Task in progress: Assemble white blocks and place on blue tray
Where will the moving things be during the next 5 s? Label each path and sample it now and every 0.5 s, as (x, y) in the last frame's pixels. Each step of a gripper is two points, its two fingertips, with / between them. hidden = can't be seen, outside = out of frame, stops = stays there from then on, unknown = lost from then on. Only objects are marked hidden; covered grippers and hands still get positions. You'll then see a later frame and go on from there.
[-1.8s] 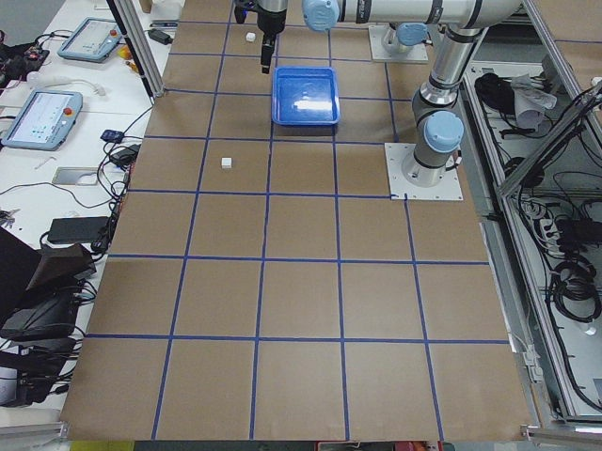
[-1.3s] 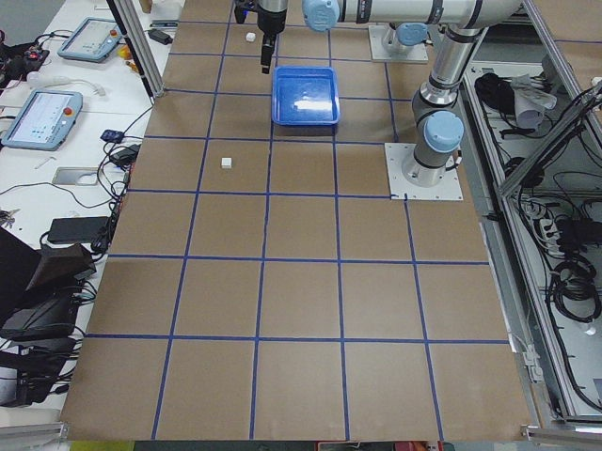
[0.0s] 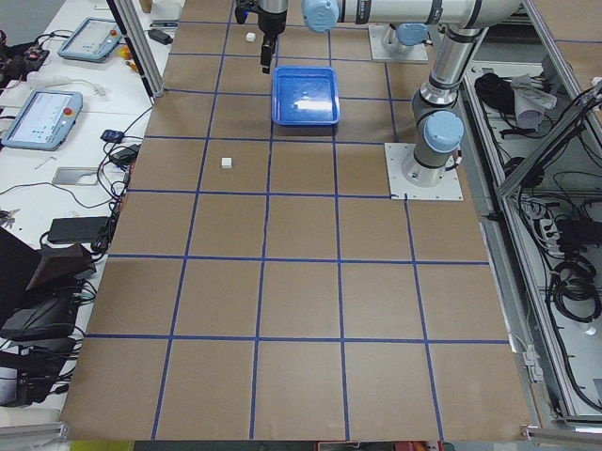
robot's left gripper: (266, 74)/(271, 55) (266, 75)/(272, 56) (253, 95)/(261, 77) (237, 127)/(243, 108) (229, 147)/(241, 129) (224, 155)/(244, 143) (219, 156)/(243, 152) (211, 157)/(236, 158) (211, 162)/(235, 163) (214, 163)/(238, 164) (218, 164)/(242, 165)
robot's right gripper: outside outside outside outside outside outside (280, 0)/outside (269, 11)/(250, 5) (260, 21)/(242, 14) (258, 28)/(241, 22) (259, 33)/(242, 28)

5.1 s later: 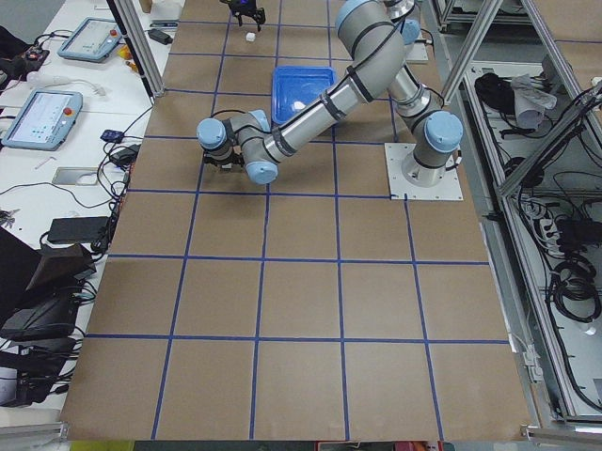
white block: (250, 37) (250, 37) (251, 36) (252, 36) (255, 40) (260, 47) (262, 51) hidden hidden hidden hidden
robot's left gripper: (219, 164)/(242, 165) (221, 165)/(240, 165) (225, 166)/(236, 166) (224, 164)/(234, 164) (224, 149)/(234, 149) (239, 122)/(248, 123) (261, 109)/(271, 110) (279, 108)/(288, 108) stops
robot's right gripper: (259, 34)/(242, 29) (262, 38)/(245, 35) (263, 41)/(247, 38) (259, 41)/(252, 39) (256, 37)/(249, 36) (261, 44)/(253, 44) (273, 59)/(266, 59) (287, 72)/(279, 72) (299, 83)/(291, 84) (304, 90)/(296, 90) (307, 93)/(299, 93)

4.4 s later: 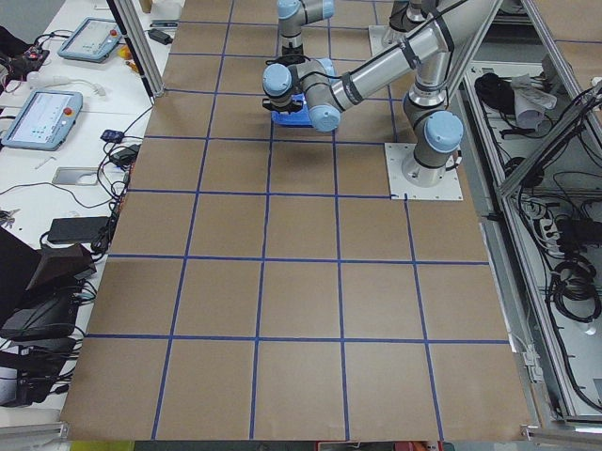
robot's left gripper: (281, 112)/(290, 112) (281, 112)/(290, 112) (281, 112)/(290, 112) (281, 111)/(290, 112) (281, 111)/(290, 112) (284, 111)/(293, 111) (291, 102)/(300, 102) (297, 102)/(306, 102) stops
robot's right gripper: (302, 88)/(294, 88) (306, 92)/(298, 92) (308, 94)/(301, 95) (310, 95)/(302, 96) (313, 94)/(298, 95) (310, 86)/(291, 86) (302, 68)/(283, 66) (296, 47)/(281, 41) (291, 30)/(284, 20) (290, 17)/(290, 6) (291, 7)/outside

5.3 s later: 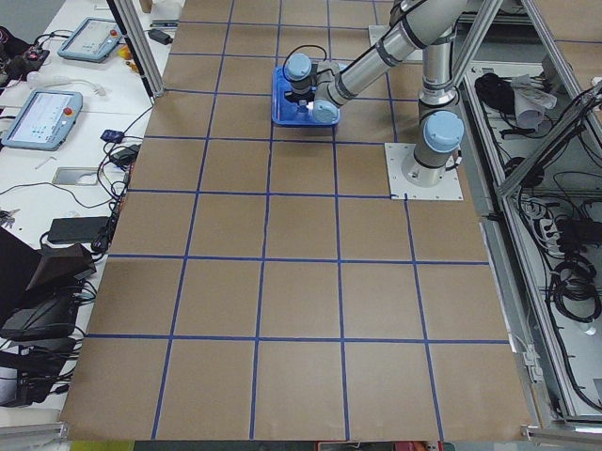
robot's left gripper: (299, 104)/(308, 104) (300, 104)/(308, 104) (300, 105)/(308, 104) (301, 105)/(308, 105) (302, 105)/(310, 104) (298, 105)/(313, 104) (294, 103)/(315, 102) (285, 98)/(307, 97) (269, 78)/(293, 74) (266, 71)/(290, 57) (285, 73)/(296, 52)

